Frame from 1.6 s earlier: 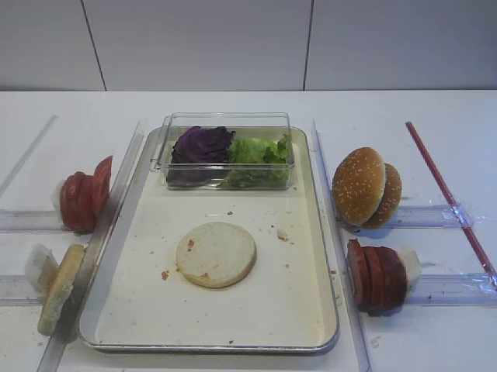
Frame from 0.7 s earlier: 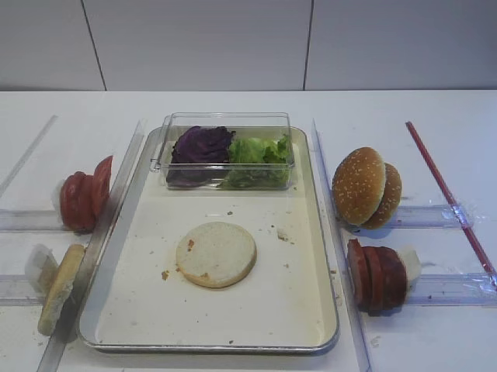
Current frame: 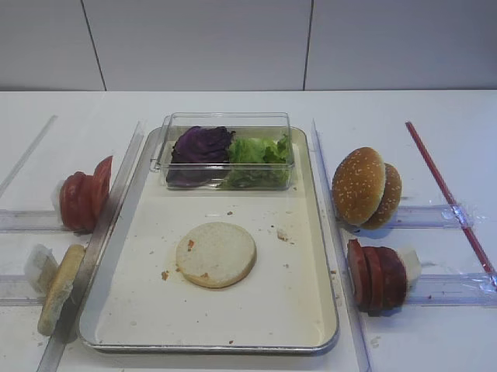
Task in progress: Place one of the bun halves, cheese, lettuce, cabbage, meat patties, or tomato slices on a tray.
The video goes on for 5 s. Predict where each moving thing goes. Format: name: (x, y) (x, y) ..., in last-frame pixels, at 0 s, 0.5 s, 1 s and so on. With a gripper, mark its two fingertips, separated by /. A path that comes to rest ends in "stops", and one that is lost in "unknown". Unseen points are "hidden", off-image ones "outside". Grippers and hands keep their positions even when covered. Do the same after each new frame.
robot's right gripper: outside outside (476, 66)/outside (344, 39)/(389, 40) (253, 79)/(292, 73) (239, 118)/(273, 109) (241, 139)/(266, 128) (242, 151)/(263, 141) (240, 158)/(259, 148) (241, 167)/(257, 159) (249, 163)/(258, 157)

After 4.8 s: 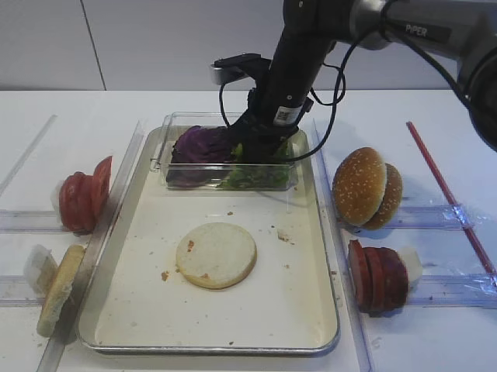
green lettuce leaf: (260, 158) (261, 151) (262, 143) (262, 114) (266, 91) (270, 119) (232, 193) (199, 242) (211, 255) stops
robot's right gripper: (244, 169)/(255, 163) (247, 150)/(253, 146) (250, 138)/(252, 137) (249, 97)/(252, 96) (250, 56)/(252, 55) (259, 90)/(262, 90) (209, 192)/(212, 190) (177, 219)/(180, 216) (199, 237)/(202, 234) (212, 243)/(215, 240) (203, 253)/(226, 230)

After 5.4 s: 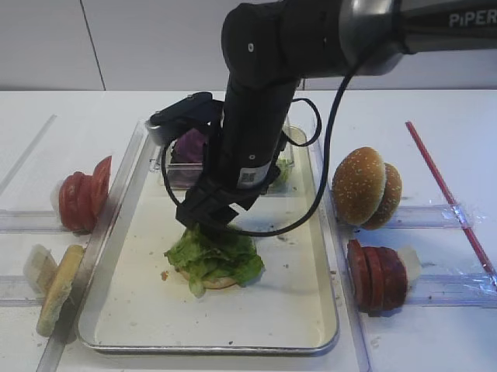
robot's right gripper: (206, 240)/(233, 215) (200, 220)/(227, 196) (200, 201)/(229, 178) (209, 144)/(244, 131) (305, 68)/(340, 63) (459, 50)/outside outside outside stops

